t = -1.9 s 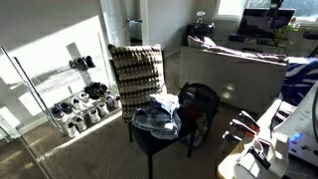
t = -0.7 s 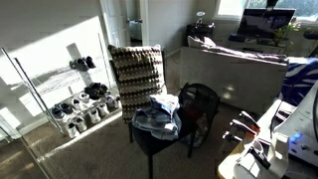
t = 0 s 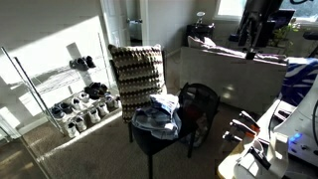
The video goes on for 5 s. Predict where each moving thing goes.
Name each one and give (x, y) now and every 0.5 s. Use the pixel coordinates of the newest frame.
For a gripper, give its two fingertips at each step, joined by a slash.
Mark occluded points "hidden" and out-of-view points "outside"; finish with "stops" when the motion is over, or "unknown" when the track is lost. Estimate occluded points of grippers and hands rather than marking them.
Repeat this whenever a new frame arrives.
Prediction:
black robot gripper: (249, 59)/(255, 47) (215, 85)/(222, 69) (211, 88)/(218, 71) (210, 89)/(216, 72) (202, 87)/(208, 71) (178, 70)/(188, 59) (172, 68)/(183, 58) (171, 68)/(182, 58) (168, 65)/(180, 56) (164, 62)/(176, 53) (155, 60)/(168, 53)

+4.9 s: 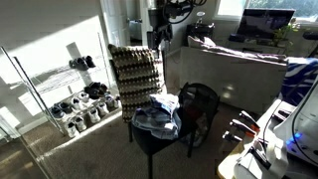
black robot gripper: (156, 58)/(168, 51) (154, 63)/(167, 58) (154, 66)/(167, 62) (152, 67)/(166, 62) (148, 74)/(161, 69) (147, 81)/(159, 77) (148, 85)/(160, 81) (150, 87)/(162, 83) (151, 88)/(162, 84) (149, 95)/(161, 91) (149, 98)/(161, 95)

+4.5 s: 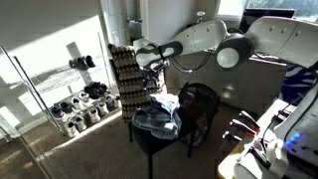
black robot gripper: (149, 95)/(160, 91) (149, 99)/(161, 95) (150, 102)/(161, 99) (150, 105)/(161, 102) (149, 105)/(159, 101) (149, 105)/(158, 101) (154, 104)/(161, 100) (159, 103)/(165, 99) (162, 103)/(168, 99) (161, 106)/(168, 103) (160, 106)/(166, 103)

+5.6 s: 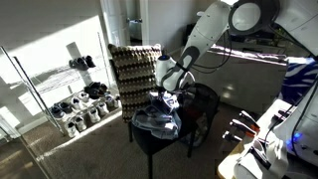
black robot gripper: (161, 105)/(163, 104) (163, 101)/(165, 100) (165, 93)/(168, 93) (169, 86)/(171, 86) (169, 88)/(171, 88) (162, 98)/(164, 97) (158, 102)/(161, 101) (157, 103)/(161, 101) (156, 102)/(165, 98) (157, 103)/(164, 101) (160, 104)/(162, 103)

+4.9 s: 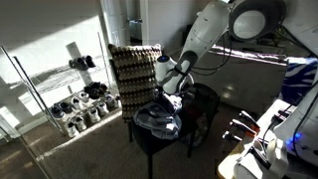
light blue jeans: (160, 117) (160, 117) (162, 116) (163, 115) (163, 114) (163, 112) (168, 99) (176, 86) (187, 78) (193, 79) (192, 82)
black robot gripper: (160, 104)/(162, 103) (162, 103)/(165, 102) (167, 97)/(169, 96) (168, 93)/(170, 93) (169, 89)/(171, 89) (169, 86)/(171, 86) (173, 66)/(175, 67) (183, 44)/(185, 45) (195, 30)/(197, 31) (202, 26)/(204, 27) (202, 25)/(204, 26)

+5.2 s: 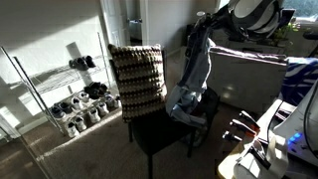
light blue jeans: (192, 82) (197, 70) (206, 60) (213, 53) (218, 51) (221, 48) (228, 41) (234, 36) (239, 33) (230, 30) (226, 26)
black robot gripper: (202, 25)/(204, 26) (214, 9)/(216, 10) outside outside outside outside outside outside outside outside outside

